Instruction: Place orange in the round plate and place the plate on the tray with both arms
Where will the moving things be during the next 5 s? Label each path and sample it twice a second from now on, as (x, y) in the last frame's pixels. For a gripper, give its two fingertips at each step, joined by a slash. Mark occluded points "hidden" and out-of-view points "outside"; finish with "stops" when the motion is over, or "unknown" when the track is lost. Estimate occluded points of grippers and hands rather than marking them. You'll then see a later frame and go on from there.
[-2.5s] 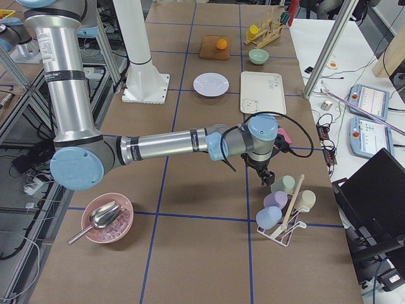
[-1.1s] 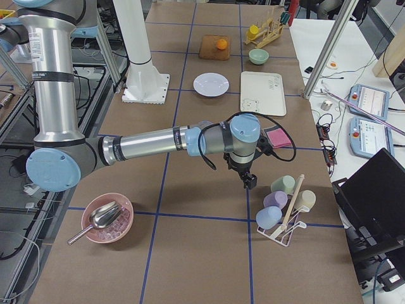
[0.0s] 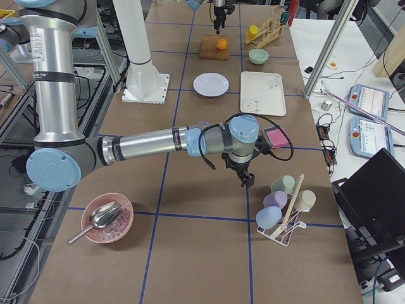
orange: (221, 44) (221, 44) (221, 45) (220, 47) (220, 50) (217, 57) (213, 74) (212, 81) (212, 84) stops
robot's left gripper: (224, 28)/(220, 34) (223, 37)/(218, 43) (224, 41)/(220, 47) (225, 43)/(220, 49) (222, 45)/(219, 50) (216, 60)/(214, 66) (212, 75)/(210, 81) (213, 82)/(210, 88) (213, 81)/(210, 89) (218, 68)/(215, 75) (229, 45)/(226, 51)
robot's right gripper: (229, 168)/(243, 185) (228, 168)/(242, 185) (227, 168)/(241, 185) (227, 169)/(241, 185) (227, 169)/(240, 186) (227, 169)/(241, 185) (226, 169)/(241, 185) (225, 168)/(240, 184) (223, 162)/(236, 178) (221, 142)/(229, 159) (215, 119)/(217, 135)

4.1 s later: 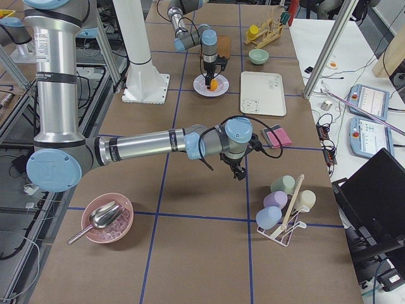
orange: (212, 84) (212, 84) (212, 84) (212, 84) (212, 84) (212, 84) (212, 84) (214, 83) (217, 81) (220, 80) (236, 75)
round white plate: (211, 84) (211, 84) (211, 84) (211, 84) (211, 84) (211, 84) (211, 84) (211, 83) (212, 81) (213, 80) (230, 75)
robot's left gripper: (213, 81)/(210, 89) (220, 63)/(216, 70) (231, 42)/(228, 48) (236, 35)/(233, 40) (239, 29)/(234, 34) stops
robot's right gripper: (223, 159)/(235, 175) (220, 139)/(227, 155) (213, 115)/(215, 130) (211, 93)/(207, 108) (205, 81)/(200, 95) (209, 84)/(204, 97) (215, 85)/(209, 97) (215, 87)/(210, 97) (212, 90)/(210, 94) (211, 89)/(211, 89) (219, 83)/(219, 83)

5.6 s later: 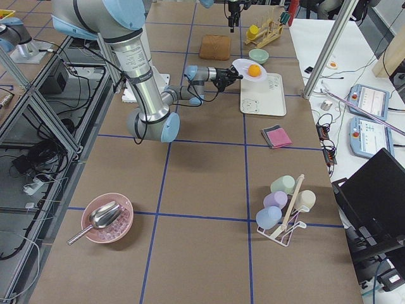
orange: (254, 70) (260, 77) (266, 84) (268, 88) stops
round white plate: (249, 70) (255, 76) (260, 83) (263, 88) stops
robot's left gripper: (238, 27)/(234, 33) (238, 27)/(233, 33) (238, 27)/(233, 33) (238, 27)/(233, 33) (238, 27)/(233, 33) (238, 26)/(233, 32) (238, 24)/(233, 30) (239, 17)/(232, 23) (237, 7)/(230, 13) outside/(230, 3) outside/(230, 2)
robot's right gripper: (243, 77)/(243, 78) (256, 86)/(255, 87) (254, 90)/(254, 90) (254, 86)/(249, 92) (243, 79)/(236, 90) (233, 76)/(228, 91) (238, 90)/(236, 105) (234, 129)/(240, 145) (219, 172)/(230, 189) (214, 180)/(225, 198) (214, 175)/(225, 194)

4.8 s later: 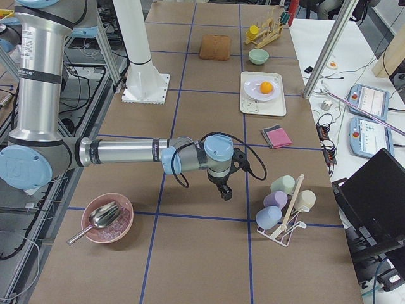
robot's right gripper: (213, 178)/(224, 196) (215, 174)/(226, 193) (219, 172)/(229, 191) (218, 169)/(228, 188) (218, 169)/(228, 189) (217, 170)/(227, 188) (215, 171)/(225, 189) (213, 172)/(224, 190) (213, 173)/(223, 191) (211, 177)/(222, 195) (212, 177)/(223, 196)

